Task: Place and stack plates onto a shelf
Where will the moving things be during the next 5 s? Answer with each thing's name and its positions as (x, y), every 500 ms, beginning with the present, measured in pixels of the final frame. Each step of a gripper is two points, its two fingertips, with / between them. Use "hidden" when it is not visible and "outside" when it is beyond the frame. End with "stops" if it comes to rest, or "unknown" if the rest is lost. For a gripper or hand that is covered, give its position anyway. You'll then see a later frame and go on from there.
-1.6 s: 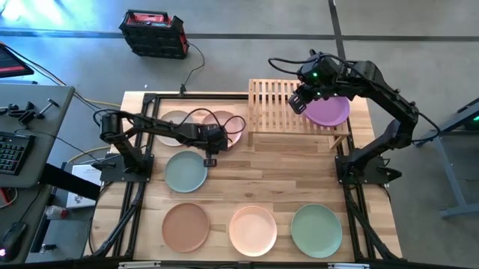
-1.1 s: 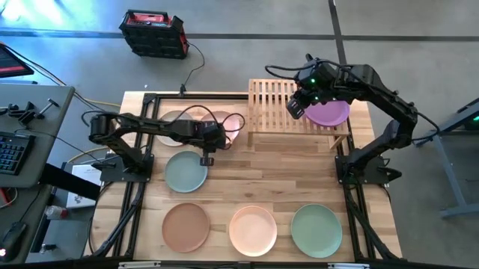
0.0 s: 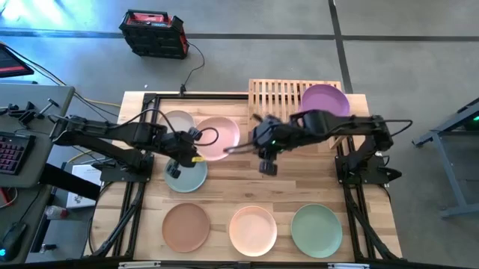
pink plate: (216, 138) (219, 151) (222, 160) (224, 161) (227, 163) (229, 165) (238, 165) (247, 165) (261, 155) (285, 127) (312, 103)
robot's left gripper: (201, 158)/(201, 158) (198, 172)/(198, 172) (201, 177)/(201, 178) (203, 179)/(203, 179) (205, 181)/(205, 181) (206, 180)/(206, 180) (210, 175)/(208, 178) (212, 165)/(210, 171) (213, 157)/(212, 163) (214, 147)/(214, 153) (213, 138)/(214, 144)
robot's right gripper: (253, 154)/(254, 148) (236, 173)/(236, 168) (235, 178)/(234, 173) (237, 179)/(236, 174) (241, 182)/(240, 177) (242, 182)/(241, 181) (241, 182)/(241, 182) (248, 182)/(248, 182) (261, 177)/(261, 177) (278, 145)/(278, 145) (305, 118)/(305, 118)

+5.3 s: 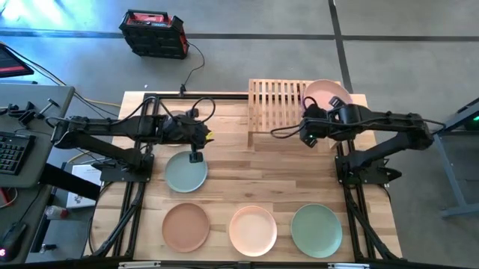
robot's left gripper: (213, 133)/(214, 139) (213, 126)/(214, 131) (212, 120)/(214, 126) (212, 121)/(214, 126) (212, 121)/(214, 127) (209, 125)/(211, 131) (210, 129)/(212, 134) (208, 137)/(209, 142) (207, 140)/(209, 144) (207, 145)/(210, 148) (208, 147)/(211, 150)
robot's right gripper: (314, 117)/(314, 117) (312, 116)/(312, 116) (313, 116)/(313, 116) (310, 117)/(312, 114) (304, 113)/(307, 110) (292, 149)/(295, 146) (288, 185)/(290, 182) (289, 207)/(291, 203) (295, 215)/(295, 210) (299, 213)/(297, 208) (304, 210)/(302, 205)

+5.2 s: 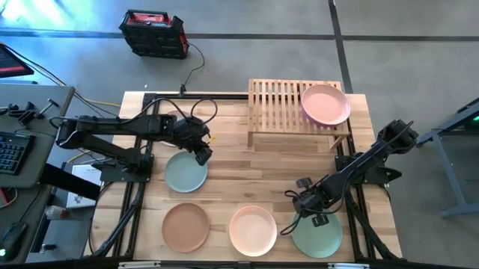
green plate: (317, 231) (317, 235) (309, 235) (304, 219) (295, 186) (296, 146) (302, 111) (317, 95) (327, 95) (327, 98) (327, 100)
robot's left gripper: (209, 148)/(212, 151) (211, 150)/(213, 154) (211, 152)/(213, 156) (211, 152)/(213, 156) (211, 152)/(212, 156) (211, 149)/(212, 154) (210, 139)/(211, 143) (207, 130)/(209, 134) stops
robot's right gripper: (305, 209)/(304, 205) (307, 210)/(307, 210) (305, 210)/(305, 210) (308, 196)/(308, 196) (304, 164)/(304, 164) (312, 125)/(312, 125) (325, 99)/(325, 99) (342, 94)/(342, 94) (353, 102)/(353, 102) (350, 108)/(350, 108) (348, 107)/(351, 109)

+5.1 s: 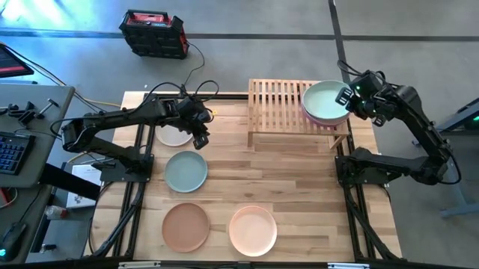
blue plate: (186, 171) (186, 171) (186, 171) (186, 171) (186, 171) (186, 171) (185, 171) (185, 171) (185, 171) (194, 177) (209, 161)
robot's left gripper: (207, 130)/(209, 134) (207, 130)/(209, 134) (206, 130)/(208, 135) (197, 143)/(199, 146) (196, 158)/(199, 161) (198, 165)/(203, 167) (204, 175)/(208, 177) (203, 177)/(208, 179) (205, 181)/(205, 181) (209, 188)/(210, 189) (208, 183)/(208, 183)
robot's right gripper: (348, 107)/(351, 109) (345, 113)/(349, 115) (339, 111)/(343, 113) (311, 88)/(313, 88) (290, 109)/(291, 108) (279, 132)/(280, 130) (280, 146)/(280, 143) (281, 153)/(282, 150) (281, 154)/(282, 150) (280, 149)/(280, 146) (275, 126)/(276, 124)

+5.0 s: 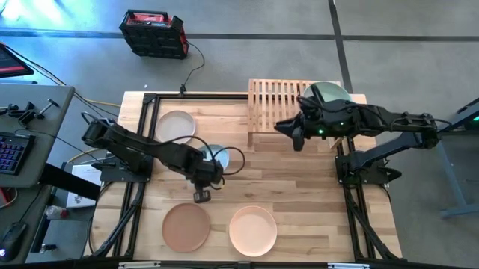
blue plate: (209, 161) (218, 138) (225, 138) (227, 137) (229, 136) (231, 135) (233, 135) (235, 135) (238, 132) (243, 125) (249, 117)
robot's left gripper: (208, 183)/(208, 183) (207, 160)/(207, 160) (208, 154)/(208, 154) (211, 154)/(211, 155) (216, 153)/(216, 154) (216, 151)/(216, 151) (219, 151)/(219, 151) (219, 149)/(219, 149) (220, 147)/(218, 151) (223, 142)/(222, 146) (229, 130)/(229, 134)
robot's right gripper: (275, 126)/(276, 124) (266, 118)/(268, 116) (254, 123)/(257, 122) (249, 133)/(253, 132) (251, 133)/(255, 132) (254, 131)/(258, 130) (255, 130)/(258, 130) (257, 130)/(257, 130) (260, 130)/(260, 130) (266, 118)/(266, 118) (270, 113)/(270, 113)

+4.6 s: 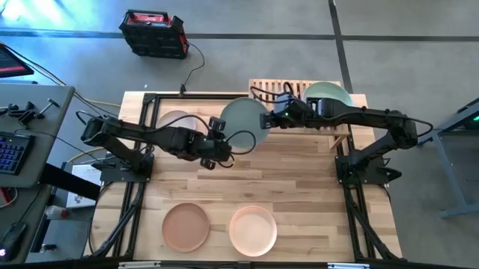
blue plate: (244, 123) (250, 115) (256, 105) (262, 106) (269, 106) (272, 107) stops
robot's left gripper: (224, 138)/(223, 142) (231, 129)/(230, 133) (231, 125)/(230, 129) (229, 119)/(229, 123) (226, 112)/(227, 116) (225, 109)/(226, 114) (225, 109)/(226, 114) (225, 109)/(226, 114) (204, 122)/(206, 126) (190, 135)/(192, 138) (187, 139)/(190, 141)
robot's right gripper: (267, 117)/(267, 117) (272, 112)/(272, 112) (278, 102)/(278, 102) (288, 93)/(288, 93) (290, 96)/(290, 96) (290, 98)/(290, 98) (290, 97)/(290, 97) (287, 96)/(290, 95) (281, 83)/(283, 82) (273, 84)/(275, 82) (274, 82)/(276, 81)

